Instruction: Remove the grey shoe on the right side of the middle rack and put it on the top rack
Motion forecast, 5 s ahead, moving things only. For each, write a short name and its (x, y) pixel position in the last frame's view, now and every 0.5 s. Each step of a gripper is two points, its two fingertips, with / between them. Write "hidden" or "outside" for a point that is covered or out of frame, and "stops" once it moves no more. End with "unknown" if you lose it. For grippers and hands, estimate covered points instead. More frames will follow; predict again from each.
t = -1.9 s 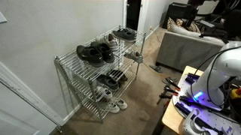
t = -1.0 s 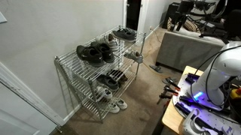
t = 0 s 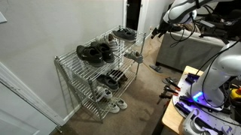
gripper: (159, 37)/(152, 38) (158, 40)/(151, 41) (157, 40)/(151, 41) (157, 43)/(150, 44) (153, 46)/(146, 47) (151, 48)/(145, 49) (148, 50)/(142, 51) (146, 51)/(141, 52) (147, 52)/(141, 53) (147, 53)/(141, 55) (147, 53)/(141, 55)

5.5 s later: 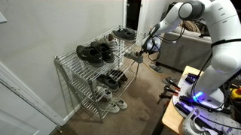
grey sneaker: (134, 56) (134, 56) (134, 56) (134, 56) (134, 56) (134, 56) (135, 57) (139, 57) (142, 57) (148, 57) (154, 56)
gripper: (146, 53)/(140, 55) (144, 54)/(138, 56) (145, 55)/(139, 56) (145, 54)/(139, 56) (145, 53)/(139, 54) (145, 55)/(141, 55) (143, 57)/(142, 57) (146, 57)/(145, 57) (151, 56)/(150, 57) (159, 55)/(158, 56) (164, 55)/(163, 56)

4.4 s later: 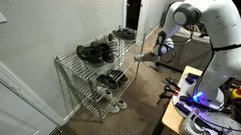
grey sneaker: (147, 57) (153, 56) (158, 54) (157, 49) (157, 45) (153, 42) (153, 40) (153, 39) (153, 38) (151, 38) (146, 33)
gripper: (158, 55)/(157, 55) (163, 55)/(162, 56) (170, 55)/(169, 55) (173, 54)/(172, 54) (168, 49)/(167, 49) (163, 46)/(162, 45) (163, 45)/(162, 44) (164, 44)/(163, 44) (164, 44)/(163, 44) (162, 43)/(161, 43) (156, 38)/(155, 37)

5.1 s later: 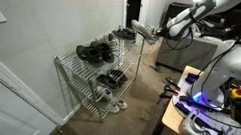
grey sneaker: (145, 32) (146, 32) (141, 29) (140, 30) (140, 31) (138, 32) (139, 30) (134, 31) (130, 32) (125, 34) (122, 36)
gripper: (156, 38)/(155, 38) (158, 39)/(157, 39) (151, 35)/(150, 35) (150, 35)/(149, 34) (154, 36)/(152, 36) (154, 35)/(153, 36) (155, 34)/(153, 34) (147, 31)/(145, 30) (142, 34)/(141, 34) (138, 37)/(136, 37) (133, 40)/(132, 39)

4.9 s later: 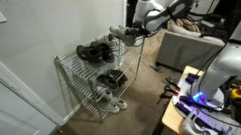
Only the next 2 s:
gripper: (134, 39)/(133, 39) (130, 41)/(129, 41) (129, 41)/(127, 41) (129, 39)/(123, 38) (131, 31)/(122, 29)

